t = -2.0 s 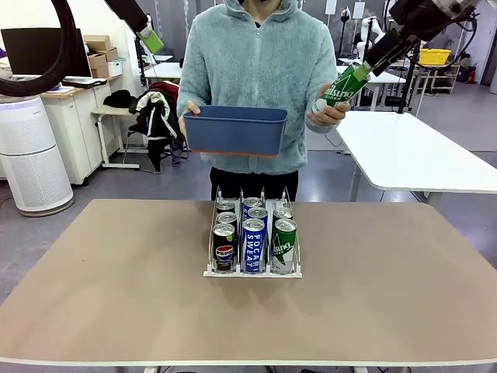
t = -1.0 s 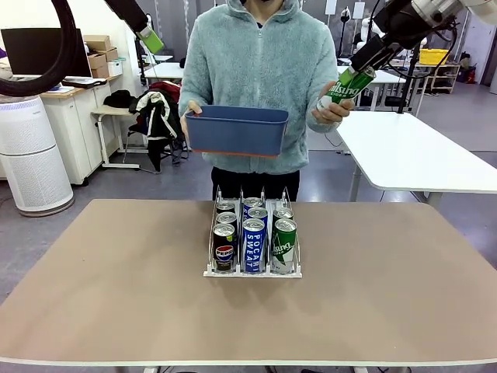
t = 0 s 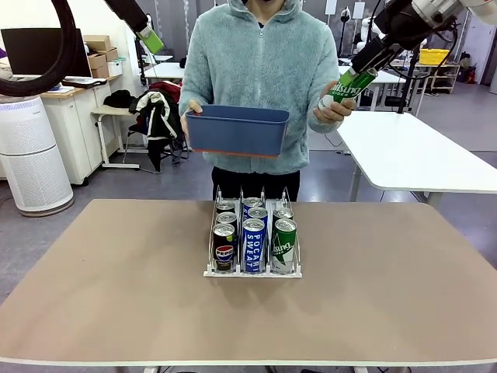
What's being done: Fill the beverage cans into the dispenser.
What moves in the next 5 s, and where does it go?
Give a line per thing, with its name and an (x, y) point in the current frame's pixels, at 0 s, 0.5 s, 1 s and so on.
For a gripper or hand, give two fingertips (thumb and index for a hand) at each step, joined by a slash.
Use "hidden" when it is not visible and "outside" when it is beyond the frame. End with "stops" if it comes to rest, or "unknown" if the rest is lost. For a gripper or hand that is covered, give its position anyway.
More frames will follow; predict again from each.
green Chilsung Cider can: (347, 89) (346, 91) (347, 92) (347, 93) (347, 94) (347, 96) (347, 95) (350, 92) (358, 94) (364, 134) (364, 131)
blue plastic bin: (238, 131) (237, 130) (236, 130) (233, 131) (229, 132) (226, 132) (233, 129) (254, 129) (259, 129) stops
hand on the left: (202, 111)/(189, 135) (202, 110)/(189, 135) (201, 111)/(188, 135) (197, 112)/(185, 137) (193, 113)/(181, 140) (189, 113)/(178, 141) (196, 111)/(186, 138) (216, 112)/(208, 138) (221, 110)/(212, 138) stops
hand on the right: (335, 81)/(342, 102) (333, 82)/(341, 103) (334, 84)/(342, 105) (334, 84)/(353, 109) (335, 85)/(365, 113) (333, 89)/(368, 119) (317, 103)/(333, 134) (296, 110)/(303, 139) (299, 110)/(305, 138) stops
robot's right gripper: (354, 83)/(344, 84) (354, 85)/(344, 86) (354, 86)/(346, 87) (356, 86)/(346, 87) (355, 87)/(346, 88) (355, 87)/(346, 88) (355, 87)/(346, 88) (358, 82)/(348, 83) (371, 75)/(357, 79) (376, 120)/(357, 127) (375, 118)/(357, 125)

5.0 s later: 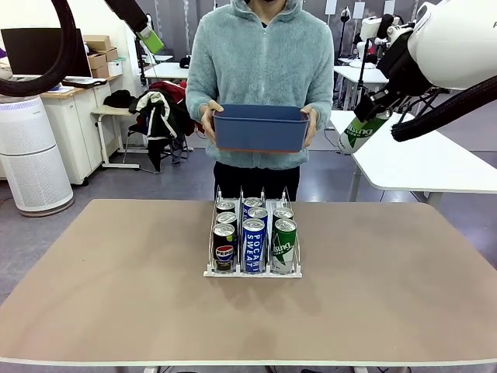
green Chilsung Cider can: (364, 131) (361, 151) (353, 204) (340, 246) (340, 246) (323, 253) (306, 256) (301, 254) (301, 246) (298, 239) (293, 240)
robot's right gripper: (375, 118)/(357, 125) (374, 141)/(354, 147) (365, 194)/(344, 199) (352, 234)/(332, 238) (351, 236)/(332, 240) (338, 240)/(316, 242) (319, 247)/(296, 247) (318, 249)/(296, 249) (315, 239)/(293, 238) (313, 228)/(292, 227) (305, 234)/(285, 234)

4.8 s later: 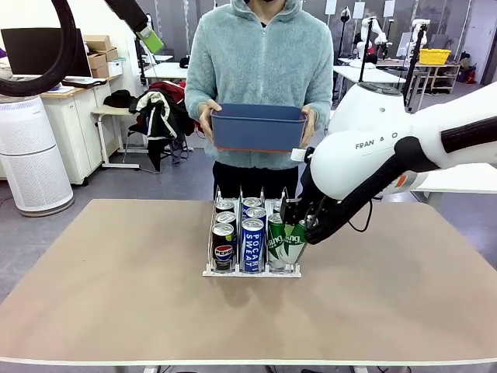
green Chilsung Cider can: (295, 241) (289, 238) (282, 236) (283, 239) (284, 243) stops
green Chilsung Cider can: (277, 241) (277, 236) stops
robot's right gripper: (310, 232)/(289, 231) (299, 231)/(279, 231) (296, 226)/(276, 226) (297, 229)/(277, 229) (299, 235)/(279, 236) (303, 232)/(274, 233) (303, 223)/(272, 223) (303, 226)/(272, 227) (302, 221)/(271, 222) (317, 185)/(290, 189) (352, 134)/(326, 137)

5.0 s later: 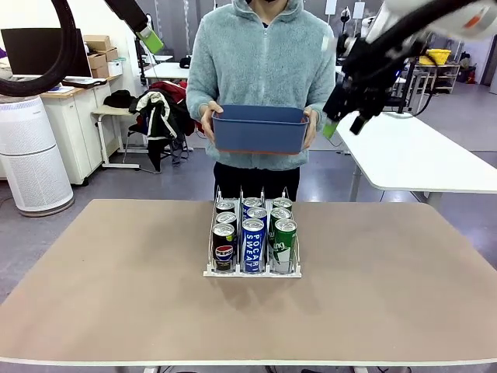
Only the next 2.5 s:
robot's right gripper: (352, 134)/(326, 137) (364, 75)/(338, 73) (361, 71)/(335, 69) (367, 54)/(344, 48) (368, 52)/(346, 45) (366, 48)/(344, 40)

